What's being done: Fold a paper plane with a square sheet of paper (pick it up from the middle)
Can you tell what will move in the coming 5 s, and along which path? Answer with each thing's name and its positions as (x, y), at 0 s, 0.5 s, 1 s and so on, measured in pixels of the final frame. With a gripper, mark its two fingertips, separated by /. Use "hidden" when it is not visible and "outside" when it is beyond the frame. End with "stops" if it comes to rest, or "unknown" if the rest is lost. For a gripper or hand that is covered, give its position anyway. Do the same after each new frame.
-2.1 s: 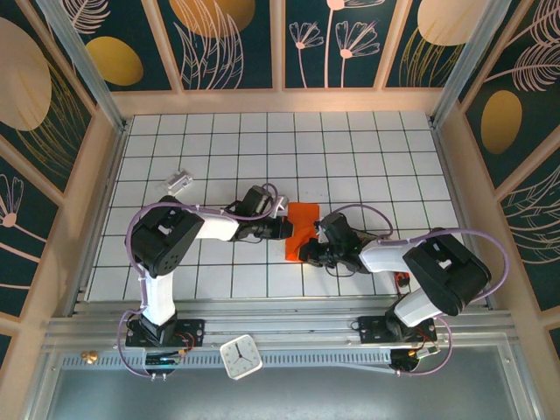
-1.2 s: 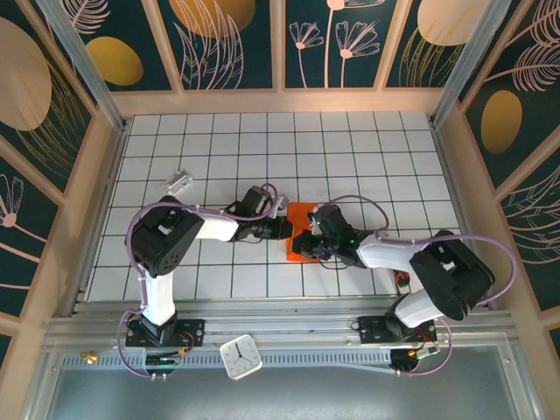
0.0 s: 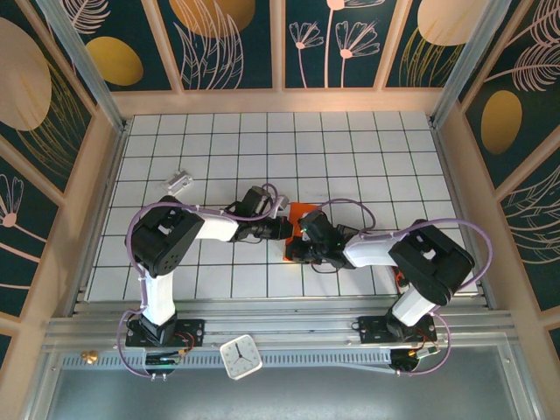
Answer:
robot's left gripper: (293, 232)/(293, 232) (293, 232)/(293, 232) (293, 232)/(293, 232) (293, 232)/(293, 232) (293, 233)/(293, 233) (292, 231)/(296, 232) (283, 231)/(286, 231) (297, 247)/(297, 247) (297, 249)/(297, 249) (286, 257)/(286, 258) (289, 249)/(290, 249)
robot's right gripper: (287, 254)/(287, 255) (283, 261)/(283, 261) (300, 239)/(300, 239) (296, 235)/(296, 235) (302, 240)/(302, 240) stops

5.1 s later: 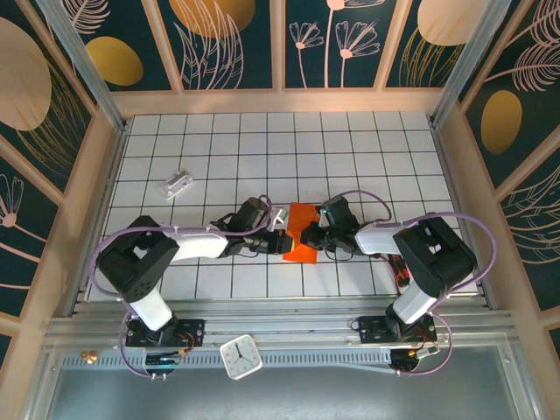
orange folded paper: (302, 233) (304, 234) (303, 233) (303, 233) (304, 233) (303, 232) (302, 232) (299, 232) (292, 232) (285, 232) (282, 232)
robot's left gripper: (293, 247)/(293, 247) (289, 255)/(289, 255) (289, 255)/(289, 255) (289, 255)/(289, 255) (289, 255)/(290, 255) (289, 255)/(290, 255) (287, 245)/(293, 245) (296, 226)/(296, 226) (283, 232)/(283, 232) (275, 228)/(280, 227) (275, 240)/(276, 240)
robot's right gripper: (302, 240)/(302, 241) (302, 240)/(302, 241) (295, 248)/(296, 248) (297, 248)/(297, 248) (309, 238)/(309, 239) (323, 227)/(323, 227) (320, 219)/(321, 219) (315, 245)/(317, 246) (305, 233)/(306, 233) (310, 230)/(314, 231) (303, 238)/(311, 240)

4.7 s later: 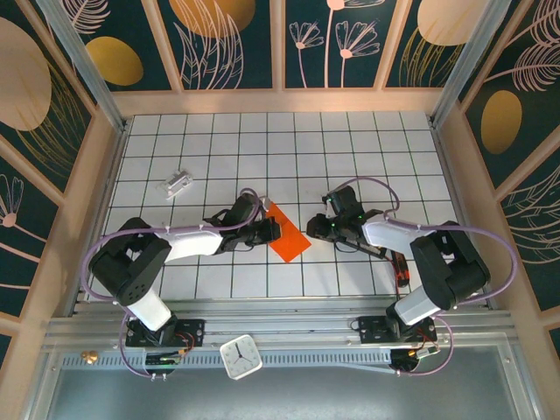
orange folded paper: (283, 232) (282, 232) (282, 232) (281, 232) (280, 231) (282, 232) (283, 232) (294, 217) (303, 207) (296, 223) (289, 238)
robot's left gripper: (278, 232)/(279, 232) (275, 240)/(276, 240) (276, 240)/(277, 240) (277, 240)/(277, 240) (277, 240)/(277, 240) (277, 240)/(278, 240) (278, 240)/(278, 240) (279, 239)/(283, 238) (254, 188)/(262, 182) (252, 200)/(261, 194) (280, 215)/(283, 213)
robot's right gripper: (309, 231)/(316, 233) (302, 239)/(311, 240) (297, 240)/(304, 242) (295, 236)/(302, 238) (290, 231)/(297, 233) (291, 225)/(298, 228) (300, 233)/(304, 234) (307, 235)/(307, 235) (313, 206)/(313, 206) (284, 254)/(285, 254) (279, 257)/(280, 257)

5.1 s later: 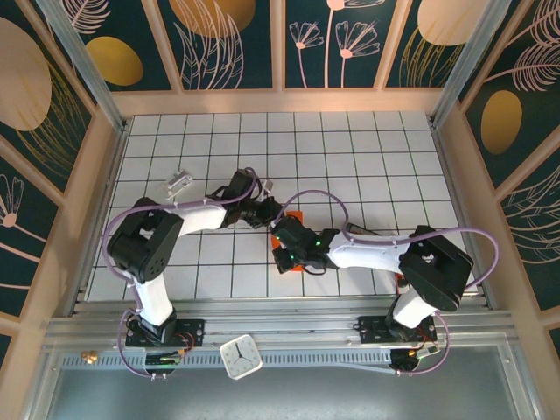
orange folded paper: (288, 241) (289, 237) (291, 233) (292, 232) stops
robot's right gripper: (279, 257)/(280, 257) (282, 252)/(282, 251) (284, 250)/(285, 250) (284, 249)/(286, 249) (287, 245)/(287, 245) (293, 238)/(294, 238) (298, 240)/(298, 240) stops

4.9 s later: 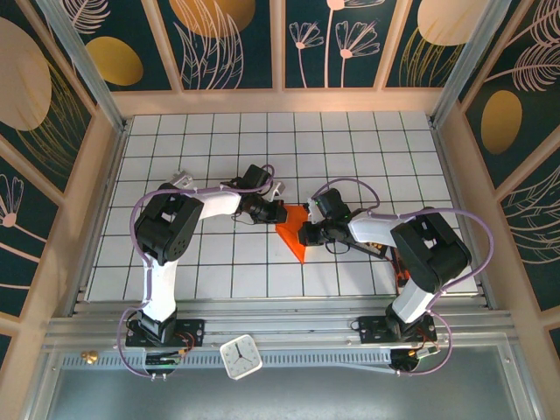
robot's left gripper: (285, 221)/(285, 221) (285, 219)/(288, 219) (279, 212)/(284, 211) (286, 242)/(286, 242) (301, 254)/(301, 254) (300, 258)/(301, 257) (300, 259)/(300, 259) (300, 260)/(301, 260) (305, 261)/(305, 261) (305, 260)/(305, 260) (301, 252)/(301, 252)

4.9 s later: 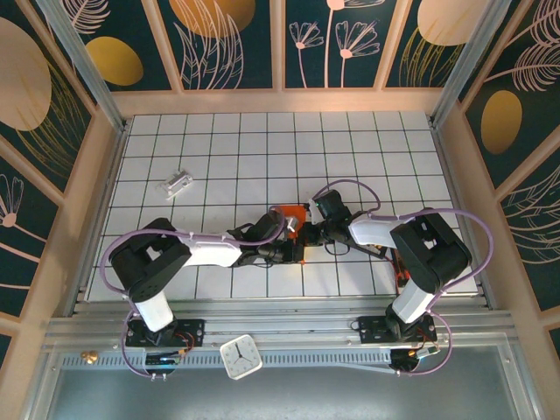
robot's left gripper: (303, 255)/(303, 255) (298, 251)/(298, 251) (300, 256)/(300, 255) (306, 263)/(307, 263) (297, 248)/(297, 248) (289, 231)/(289, 231) (290, 233)/(291, 233) (287, 237)/(287, 236) stops
robot's right gripper: (299, 240)/(300, 240) (299, 240)/(300, 240) (299, 240)/(300, 240) (299, 240)/(300, 240) (299, 240)/(299, 240) (299, 240)/(299, 240) (299, 240)/(299, 240) (299, 240)/(299, 240) (300, 241)/(302, 241) (304, 241)/(308, 241) (290, 252)/(290, 252)

